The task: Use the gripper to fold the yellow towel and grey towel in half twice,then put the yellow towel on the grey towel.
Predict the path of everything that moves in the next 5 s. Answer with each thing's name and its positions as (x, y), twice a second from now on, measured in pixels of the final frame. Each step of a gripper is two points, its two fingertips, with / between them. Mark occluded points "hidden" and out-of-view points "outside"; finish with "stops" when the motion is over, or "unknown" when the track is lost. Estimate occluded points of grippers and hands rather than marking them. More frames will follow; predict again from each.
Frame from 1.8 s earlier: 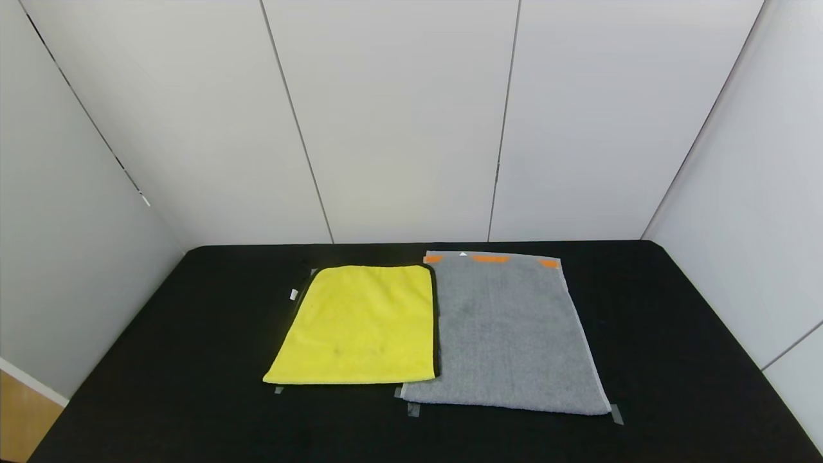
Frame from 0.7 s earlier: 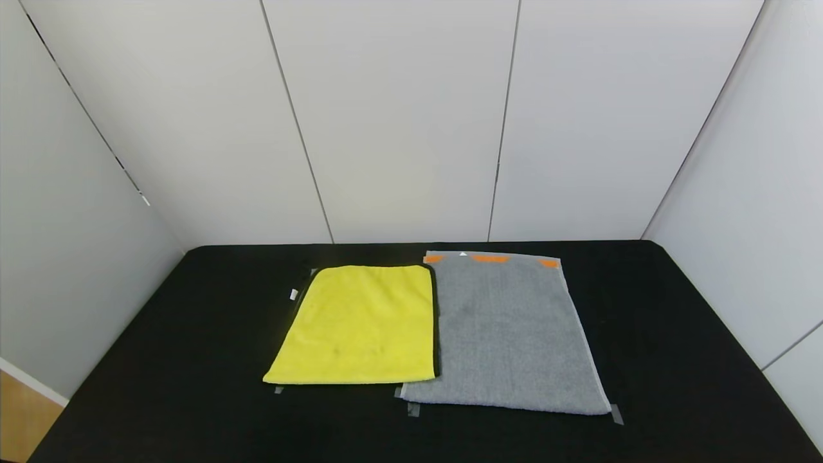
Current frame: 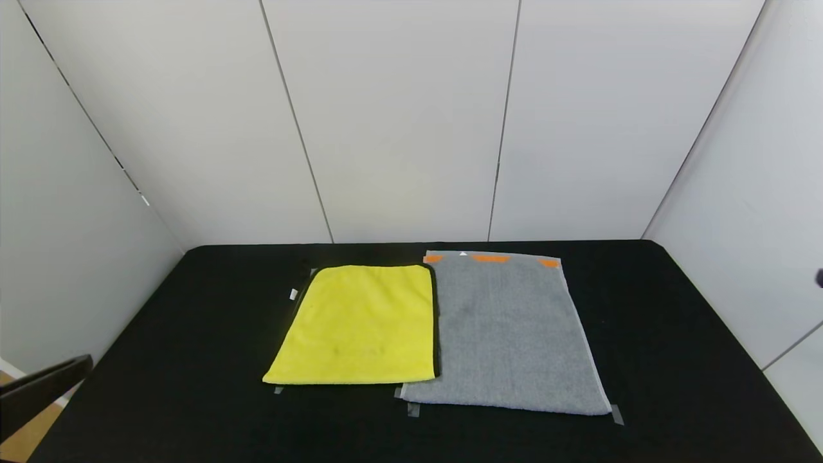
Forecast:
robot's left gripper: outside/(89, 352) (62, 314)/(152, 340) (135, 330)/(207, 362) (184, 353)/(241, 388) (218, 357)/(269, 386) (240, 358)/(287, 383) (248, 363)/(292, 384) (253, 368)/(295, 388) (269, 375)/(283, 381) (276, 375)/(279, 376) (276, 371)/(279, 372)
robot's right gripper: (811, 276)/outside (631, 290)/(690, 265) (529, 313)/(583, 281) (474, 353)/(524, 314) (440, 382)/(489, 339) (416, 378)/(463, 337) (411, 383)/(458, 344) (411, 387)/(457, 348) (411, 388)/(457, 349) (415, 384)/(462, 348) (420, 385)/(466, 350)

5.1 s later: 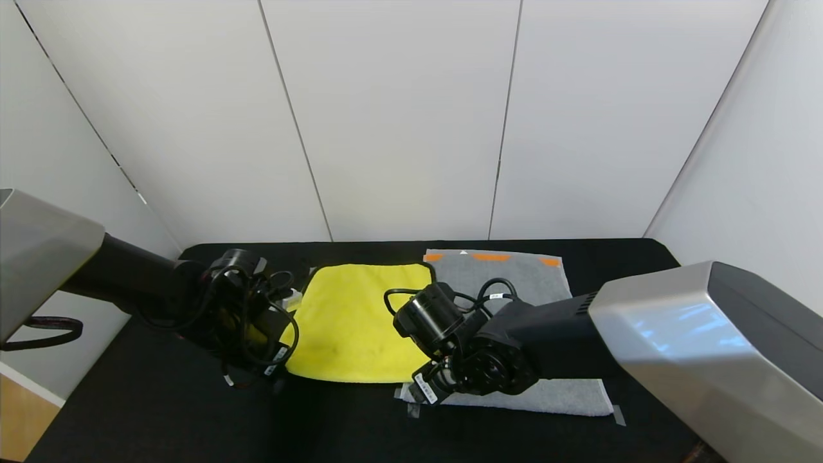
yellow towel: (361, 324) (361, 323) (360, 321) (360, 320) (360, 318) (360, 319) (354, 334) (346, 355) (343, 355) (341, 344) (345, 337)
robot's left gripper: (276, 369)/(279, 370) (275, 367)/(278, 368) (274, 355)/(276, 357) (273, 355)/(276, 356) (273, 355)/(276, 356) (274, 357)/(276, 358) (265, 371)/(268, 372) (239, 391)/(242, 392) (216, 402)/(219, 403) (228, 349)/(232, 350) (258, 319)/(261, 320)
robot's right gripper: (422, 385)/(467, 350) (416, 383)/(461, 350) (412, 381)/(458, 350) (409, 378)/(452, 350) (427, 369)/(435, 364) (427, 364)/(430, 362) (423, 384)/(427, 382) (421, 410)/(425, 407) (413, 425)/(417, 422) (416, 376)/(420, 374) (421, 337)/(425, 336)

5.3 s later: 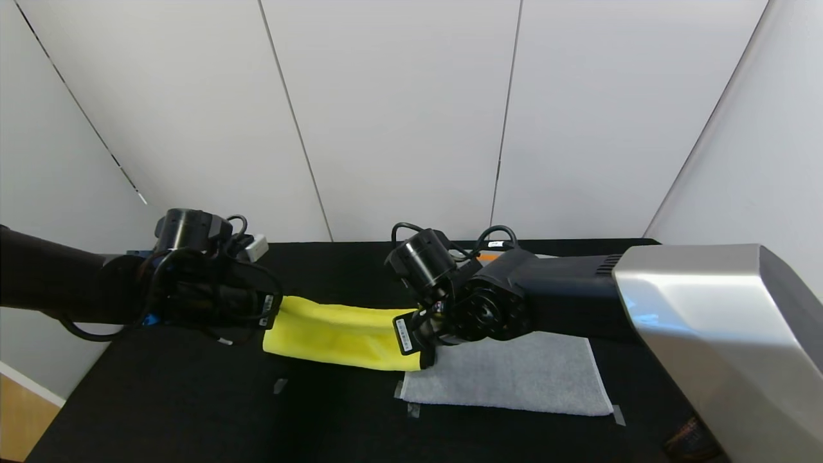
yellow towel: (348, 336) (351, 335) (354, 330) (355, 328) (355, 328) (355, 328) (355, 328) (355, 328) (351, 327) (336, 323) (306, 319)
robot's left gripper: (269, 312)/(273, 312) (279, 311)/(284, 311) (270, 312)/(300, 314) (267, 312)/(302, 314) (258, 317)/(301, 320) (271, 318)/(314, 319) (277, 322)/(319, 324) (288, 324)/(308, 324) (296, 323)/(300, 323) (293, 319)/(296, 319) (251, 299)/(254, 300)
robot's right gripper: (421, 331)/(425, 329) (421, 325)/(424, 324) (408, 332)/(436, 323) (406, 333)/(438, 322) (402, 333)/(446, 319) (411, 353)/(466, 332) stops

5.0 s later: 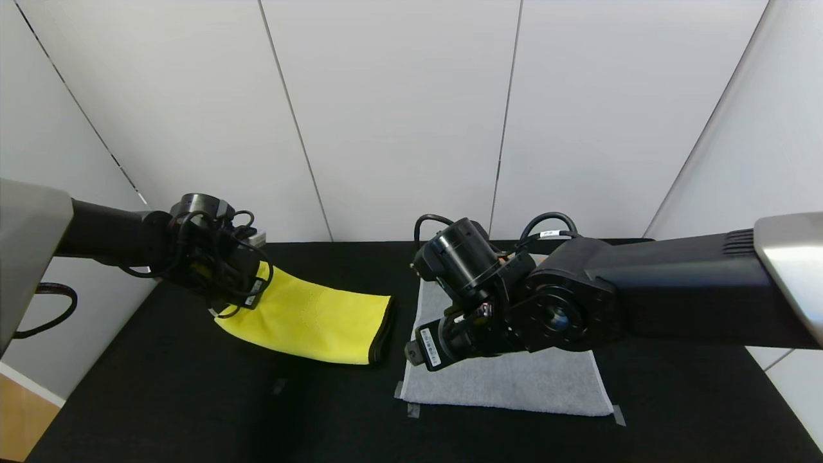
yellow towel: (306, 319) (313, 320) (320, 322) (329, 324) (339, 325) (345, 328) stops
robot's left gripper: (251, 299)/(254, 300) (264, 296)/(267, 297) (291, 294)/(295, 295) (322, 299)/(325, 300) (341, 308)/(345, 309) (345, 315)/(362, 320) (339, 305)/(375, 314) (345, 318)/(388, 330) (358, 332)/(403, 352) (375, 348)/(420, 379) (387, 363)/(430, 404)
robot's right gripper: (413, 353)/(471, 331) (420, 352)/(478, 330) (438, 352)/(496, 331) (451, 355)/(510, 335) (458, 360)/(517, 339) (456, 362)/(516, 342) (457, 364)/(516, 344) (471, 367)/(530, 347) (521, 372)/(575, 352) (567, 380)/(618, 359) (593, 398)/(642, 376)

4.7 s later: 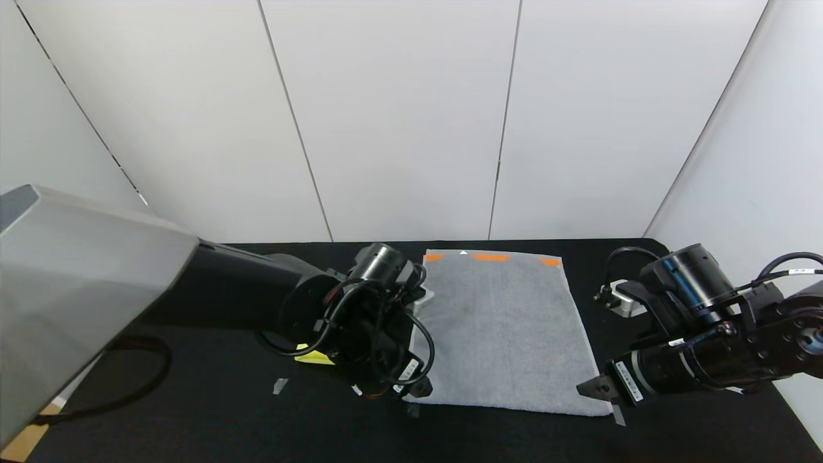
grey towel: (500, 336) (500, 336) (500, 336) (500, 336) (500, 336) (500, 336) (500, 336) (500, 335) (500, 334) (501, 343) (503, 364)
robot's left gripper: (380, 352)/(425, 388) (390, 369)/(431, 412) (394, 371)/(434, 414) (396, 371)/(436, 412) (397, 371)/(437, 411) (397, 370)/(437, 409) (407, 380)/(425, 398) (414, 389)/(416, 391) (414, 386)/(416, 389) (410, 401)/(413, 404) (399, 424)/(402, 427)
robot's right gripper: (584, 390)/(634, 368) (593, 405)/(641, 383) (587, 415)/(633, 391) (575, 420)/(620, 394) (570, 420)/(614, 395) (568, 422)/(612, 397) (578, 416)/(602, 403) (588, 410)/(591, 408) (588, 410)/(592, 408) (594, 421)/(597, 419) (613, 452)/(616, 449)

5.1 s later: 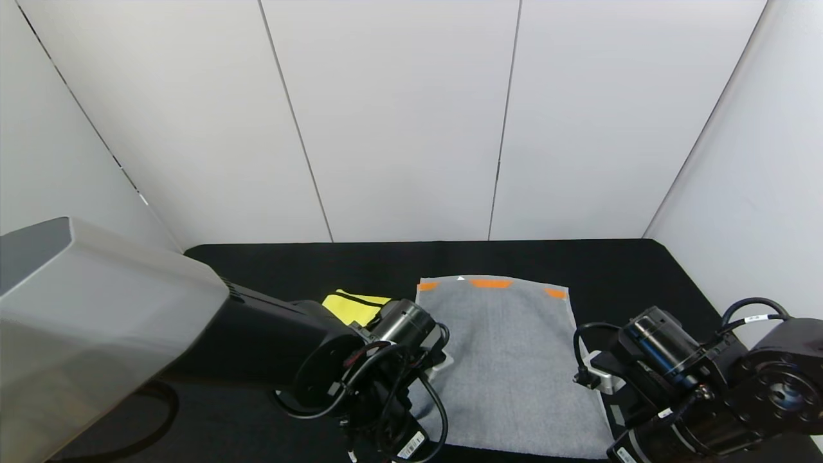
grey towel: (504, 370) (505, 364) (505, 342) (505, 329) (502, 326) stops
robot's left gripper: (396, 429)/(399, 433) (397, 413)/(400, 416) (403, 364)/(406, 366) (409, 333)/(412, 335) (416, 312)/(419, 313) (418, 302)/(420, 303) (411, 300)/(431, 308) (404, 298)/(440, 313) (394, 297)/(437, 315) (384, 299)/(431, 319) (380, 304)/(428, 325)
robot's right gripper: (618, 461)/(621, 458) (617, 446)/(620, 443) (613, 396)/(617, 394) (600, 341)/(604, 340) (592, 323)/(595, 322) (581, 308)/(585, 308) (571, 309)/(585, 308) (561, 311)/(594, 309) (557, 319)/(600, 319) (550, 322)/(597, 324) (539, 326)/(587, 329)

